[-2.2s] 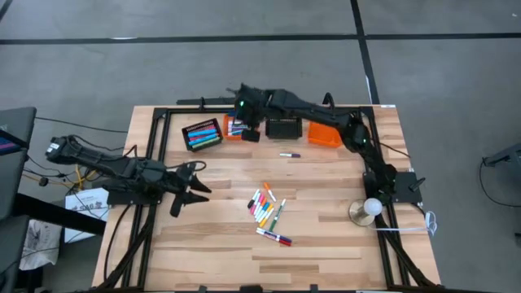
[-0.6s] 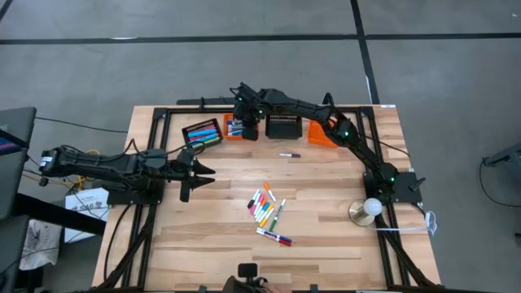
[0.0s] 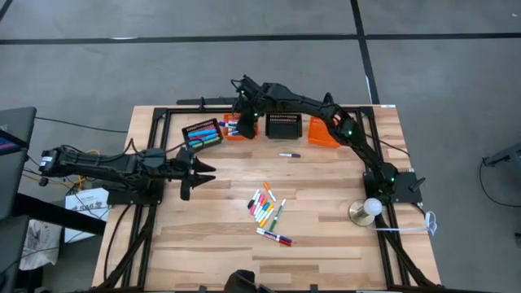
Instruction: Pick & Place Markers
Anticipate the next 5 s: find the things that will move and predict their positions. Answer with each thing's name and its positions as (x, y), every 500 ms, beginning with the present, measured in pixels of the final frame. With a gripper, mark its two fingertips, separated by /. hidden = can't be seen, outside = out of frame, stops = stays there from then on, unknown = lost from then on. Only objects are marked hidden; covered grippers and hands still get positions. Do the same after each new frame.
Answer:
white marker with blue cap: (229, 125) (225, 123) (220, 127) (202, 125) (199, 125) (197, 126) (198, 127) (211, 126) (225, 115) (230, 112) (230, 113)
robot's left gripper: (216, 170)/(216, 177) (216, 164)/(216, 171) (208, 138)/(211, 143) (201, 123)/(205, 127) (203, 123)/(206, 128) (206, 123)/(208, 127) (206, 124)/(207, 126) (215, 122)/(217, 124) (231, 112)/(232, 114) stops
robot's right gripper: (237, 129)/(237, 127) (234, 129)/(234, 127) (222, 131)/(222, 130) (211, 130)/(210, 129) (206, 134)/(205, 133) (205, 135)/(204, 134) (214, 133)/(210, 130) (240, 104)/(233, 102) (260, 92)/(255, 83) (262, 113)/(259, 108) (274, 104)/(271, 102)

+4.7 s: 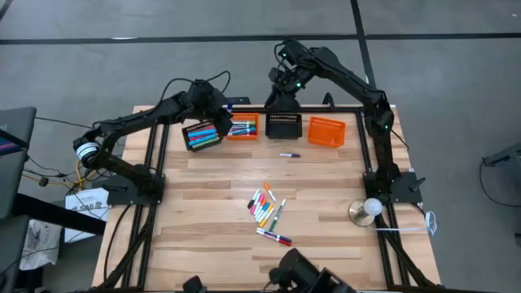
white marker with blue cap: (230, 114) (230, 113) (230, 113) hidden hidden (247, 125) (245, 125) (245, 125) (244, 125) stops
robot's left gripper: (232, 113)/(233, 115) (233, 115)/(234, 117) (233, 115)/(234, 117) (243, 119)/(244, 121) (242, 122)/(242, 125) (244, 124)/(244, 127) (239, 124)/(239, 127) (240, 125)/(239, 128) (240, 124)/(239, 129) (238, 114)/(238, 122) (239, 126)/(239, 131)
robot's right gripper: (267, 112)/(265, 107) (277, 94)/(275, 90) (286, 95)/(288, 89) (306, 107)/(309, 102) (312, 105)/(316, 100) (319, 107)/(322, 102) (319, 107)/(322, 102) (318, 108)/(321, 103) (318, 108)/(321, 103) (318, 108)/(321, 103) (316, 113)/(318, 107)

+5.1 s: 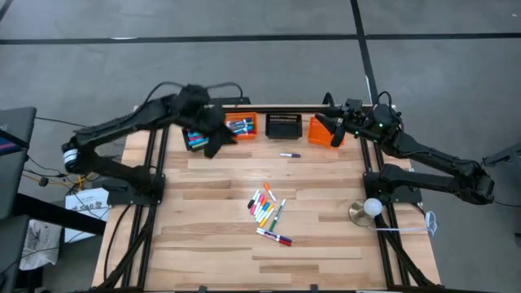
robot's left gripper: (237, 136)/(237, 142) (228, 159)/(227, 165) (220, 171)/(219, 176) (220, 175)/(219, 181) stops
robot's right gripper: (315, 115)/(317, 109) (307, 144)/(306, 138) (290, 174)/(290, 168) (281, 181)/(283, 175) (272, 193)/(276, 186) (268, 191)/(273, 184) (269, 193)/(274, 187) (268, 192)/(272, 186) (267, 191)/(271, 184) stops

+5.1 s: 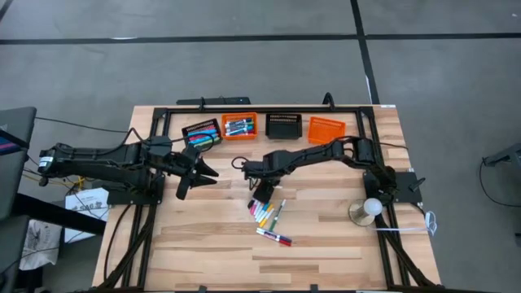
white marker with orange cap: (273, 186) (275, 186) (275, 186) (276, 184) (276, 181) hidden (268, 164) (268, 164) (242, 142) (229, 135) (226, 135)
robot's left gripper: (219, 176)/(217, 182) (219, 176)/(217, 182) (219, 176)/(217, 182) (219, 176)/(217, 182) (219, 176)/(217, 182) (219, 176)/(217, 182) (219, 176)/(217, 182) (219, 175)/(217, 182) (221, 165)/(219, 172) (220, 140)/(221, 148) (228, 137)/(230, 146)
robot's right gripper: (266, 187)/(269, 181) (271, 187)/(274, 180) (273, 192)/(275, 187) (273, 188)/(273, 186) (272, 183)/(273, 182) (268, 170)/(268, 169) (265, 164)/(264, 164) (267, 167)/(266, 166) (239, 144)/(238, 142) (227, 135)/(227, 134) (224, 134)/(224, 133)

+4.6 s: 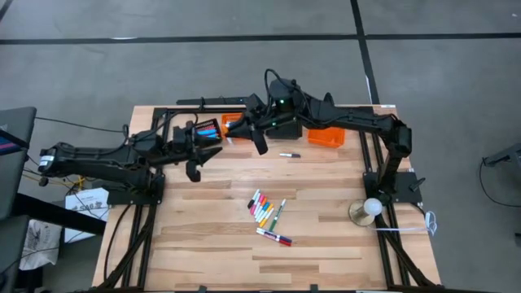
white marker with orange cap: (227, 135) (226, 135) (225, 135) (225, 135) (224, 135) (225, 135) (235, 125) (249, 112) (265, 103) (278, 104) (283, 112)
robot's left gripper: (221, 140)/(222, 148) (227, 135)/(229, 145) (227, 132)/(229, 142) (229, 131)/(231, 141) (231, 138)/(231, 140) (231, 136)/(231, 139) (231, 130)/(231, 133) (250, 114)/(250, 117) (268, 103)/(268, 105) (281, 105)/(282, 107) (286, 114)/(286, 116)
robot's right gripper: (226, 134)/(225, 133) (224, 135)/(224, 133) (224, 135)/(223, 134) (223, 136)/(223, 135) (223, 137)/(223, 136) (224, 136)/(224, 133) (252, 132)/(251, 126) (274, 137)/(274, 132) (295, 123)/(295, 120) (304, 112)/(305, 108) (304, 109)/(305, 106)

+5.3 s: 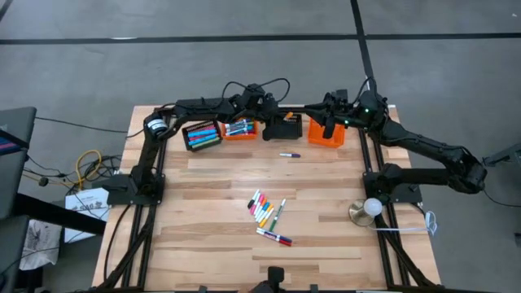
robot's left gripper: (287, 119)/(287, 121) (286, 121)/(286, 123) (284, 123)/(284, 125) (284, 123)/(284, 125) (284, 121)/(284, 125) (262, 89)/(262, 94) (228, 102)/(229, 106) (218, 107)/(219, 111) (217, 107)/(218, 111) (214, 102)/(215, 107) (214, 102)/(215, 107)
robot's right gripper: (303, 110)/(303, 107) (303, 110)/(303, 107) (302, 110)/(303, 108) (302, 110)/(303, 108) (303, 110)/(303, 107) (300, 123)/(300, 119) (292, 145)/(293, 141) (287, 155)/(289, 150) (286, 165)/(289, 156) (288, 161)/(292, 153) (284, 161)/(289, 152)

